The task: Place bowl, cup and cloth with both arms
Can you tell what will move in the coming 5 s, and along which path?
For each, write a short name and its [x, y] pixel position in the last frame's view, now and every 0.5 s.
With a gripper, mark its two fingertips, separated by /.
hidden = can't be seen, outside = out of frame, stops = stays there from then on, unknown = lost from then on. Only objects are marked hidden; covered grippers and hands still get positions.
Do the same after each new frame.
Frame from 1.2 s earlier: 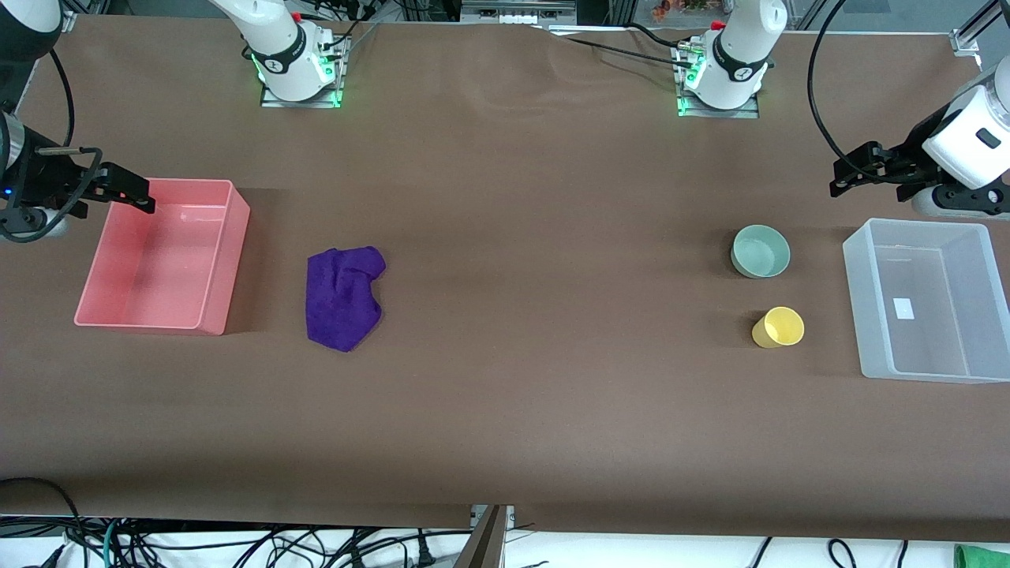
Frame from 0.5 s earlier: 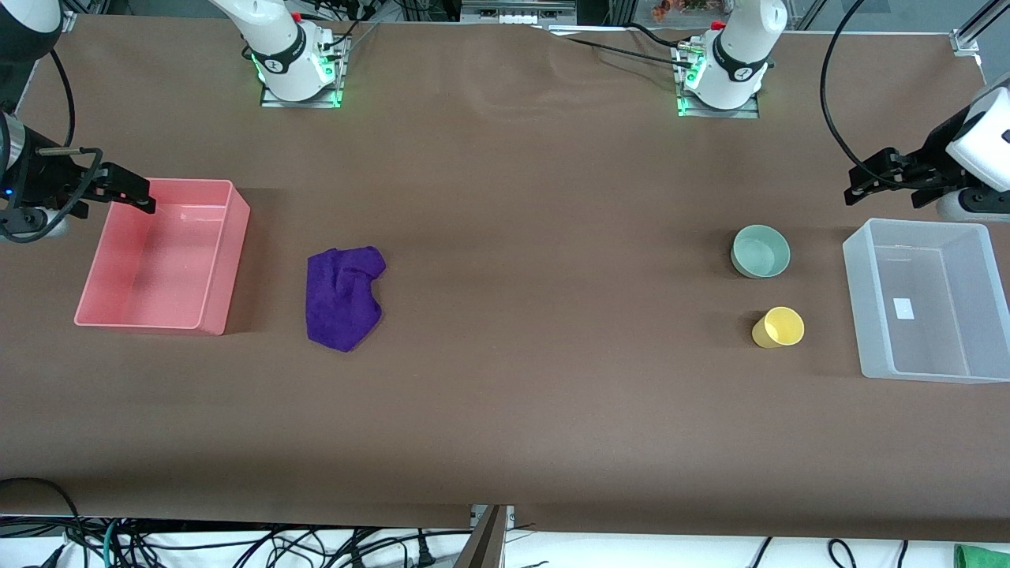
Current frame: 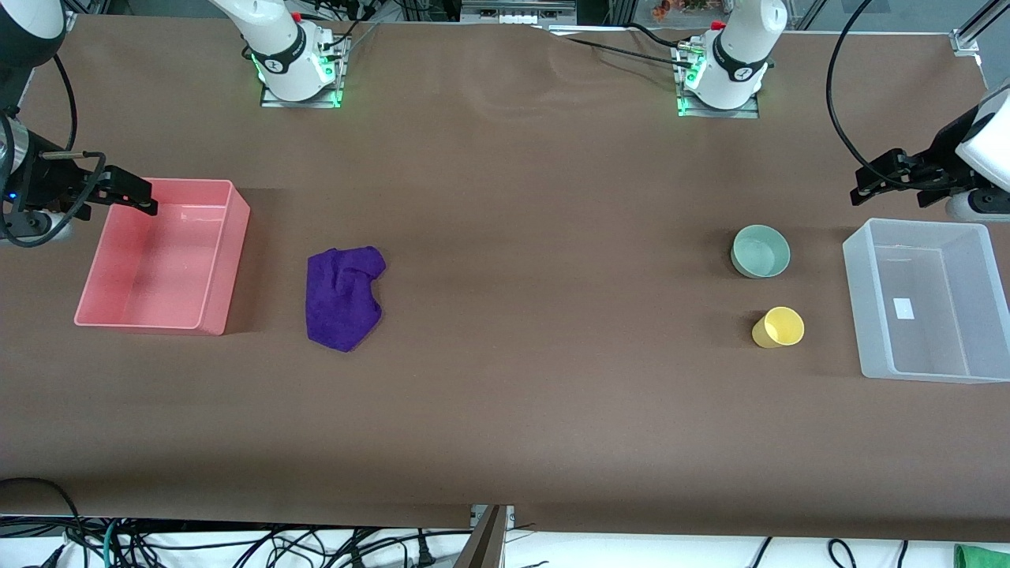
green bowl: [761, 251] [761, 251] [761, 251] [761, 251] [761, 251] [761, 251] [761, 251] [804, 249] [846, 246] [878, 266] [908, 289]
purple cloth: [344, 297] [344, 297] [344, 297] [344, 297] [344, 297] [344, 297] [344, 297] [344, 297] [344, 297] [314, 292] [277, 286]
robot's left gripper: [855, 199]/[917, 200] [854, 198]/[915, 200] [842, 193]/[902, 195] [820, 223]/[872, 224] [788, 241]/[831, 248] [773, 245]/[811, 254] [765, 254]/[785, 258] [777, 253]/[778, 253] [855, 250]/[857, 250] [973, 279]/[974, 280] [956, 304]/[959, 306]
robot's right gripper: [91, 214]/[152, 209] [91, 214]/[152, 209] [91, 214]/[152, 209] [90, 214]/[152, 210] [90, 214]/[151, 210] [146, 242]/[206, 234] [249, 291]/[298, 285] [304, 305]/[347, 303] [331, 302]/[366, 301] [347, 302]/[352, 302] [308, 303]/[311, 303]

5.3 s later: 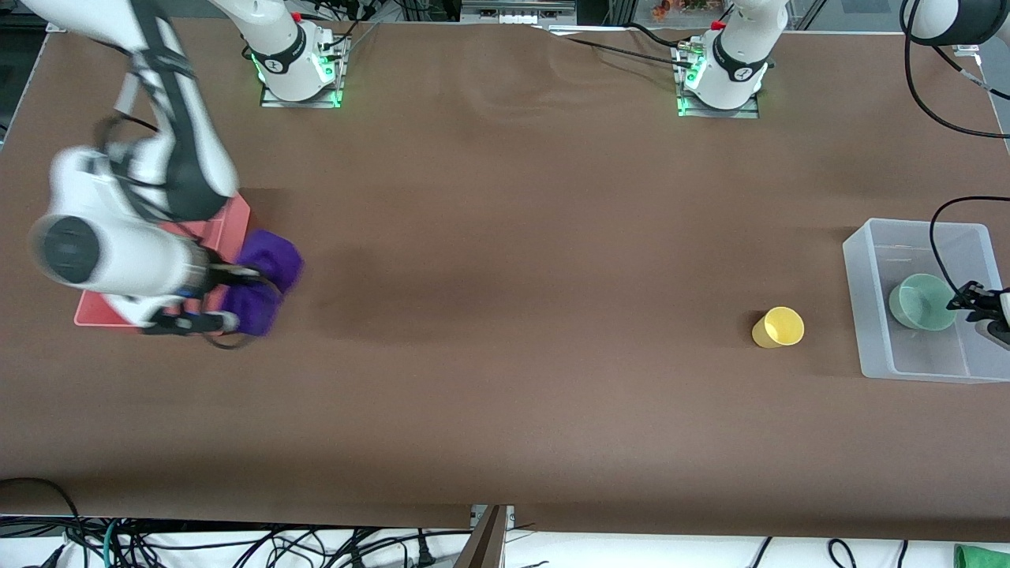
yellow cup: [778, 328] [778, 328] [778, 328] [801, 322] [863, 306] [925, 290] [944, 288] [934, 296] stops
purple cloth: [259, 282] [181, 248] [148, 232] [170, 242] [174, 248] [178, 255] stops
robot's left gripper: [952, 305]/[970, 316] [911, 314]/[957, 334] [811, 327]/[849, 339] [792, 329]/[807, 333] [814, 325]/[815, 325] [937, 297]/[939, 298] [981, 296]/[982, 297] [964, 292]/[982, 303] [977, 285]/outside [906, 264]/[971, 272] [855, 230]/[917, 233]
robot's right gripper: [237, 277]/[241, 276] [95, 224]/[99, 224] [137, 230]/[140, 230] [136, 243]/[154, 241] [75, 249]/[127, 234] [100, 231]/[161, 221] [78, 212]/[142, 203] [88, 218]/[151, 210] stops

